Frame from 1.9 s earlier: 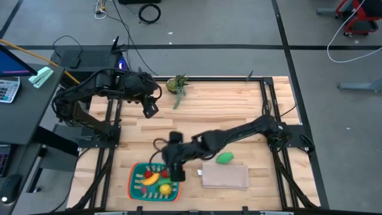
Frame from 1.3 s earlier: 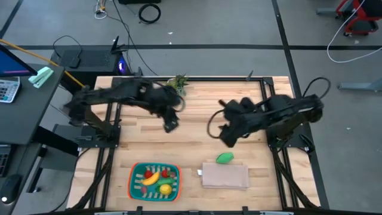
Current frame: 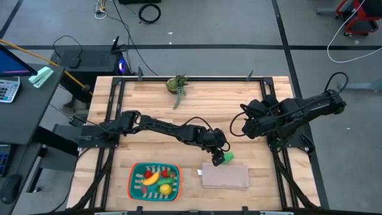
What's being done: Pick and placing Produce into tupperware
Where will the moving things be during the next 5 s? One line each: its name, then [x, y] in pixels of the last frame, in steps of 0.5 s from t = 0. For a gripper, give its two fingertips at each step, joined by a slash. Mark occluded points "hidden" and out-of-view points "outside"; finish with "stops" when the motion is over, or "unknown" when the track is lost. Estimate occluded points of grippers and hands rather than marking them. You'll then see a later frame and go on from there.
robot's left gripper: [221, 147]/[224, 154] [223, 152]/[225, 161] [222, 151]/[225, 160] [222, 153]/[225, 162] [225, 152]/[228, 161] [225, 152]/[228, 161] [225, 152]/[228, 161] [226, 152]/[229, 161] [226, 150]/[229, 158] stops
robot's right gripper: [245, 119]/[252, 109] [245, 117]/[252, 108] [245, 117]/[252, 108] [244, 116]/[252, 107] [244, 116]/[252, 107] [246, 121]/[252, 112] [256, 148]/[262, 141] [249, 159]/[250, 157] [243, 160]/[243, 160] [239, 155]/[239, 155] [235, 154]/[235, 154]

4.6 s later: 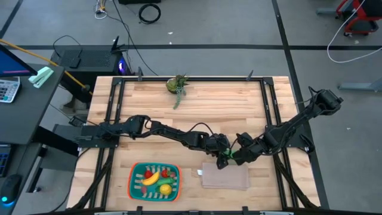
green toy fruit: [230, 155] [227, 155] [224, 156] [223, 155] [214, 154] [185, 161] [162, 171] [153, 183] [152, 188] stops
robot's left gripper: [226, 150]/[229, 158] [228, 151]/[231, 160] [224, 155]/[226, 164] [223, 155]/[226, 163] [215, 152]/[218, 160] [195, 153]/[197, 162] [163, 169]/[167, 179] [153, 182]/[158, 192] [153, 186]/[157, 195] [158, 182]/[162, 192] [159, 180]/[163, 191]
robot's right gripper: [238, 154]/[238, 154] [235, 154]/[235, 154] [235, 154]/[235, 154] [232, 153]/[232, 153] [230, 140]/[230, 140] [236, 123]/[236, 123] stops

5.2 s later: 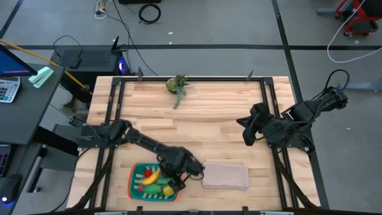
robot's left gripper: [163, 175]/[167, 185] [178, 132]/[183, 142] [131, 90]/[134, 99] [83, 77]/[82, 87] [115, 98]/[111, 108] [138, 113]/[134, 121] [142, 116]/[139, 123] [143, 116]/[140, 124] [148, 122]/[146, 129] [149, 123]/[148, 130] [150, 126]/[149, 133]
robot's right gripper: [237, 121]/[237, 121] [243, 115]/[243, 115] [272, 96]/[272, 96] [290, 85]/[290, 85] [277, 102]/[277, 102] [262, 113]/[262, 113] [256, 128]/[256, 128] [247, 132]/[247, 132] [243, 128]/[243, 127] stops

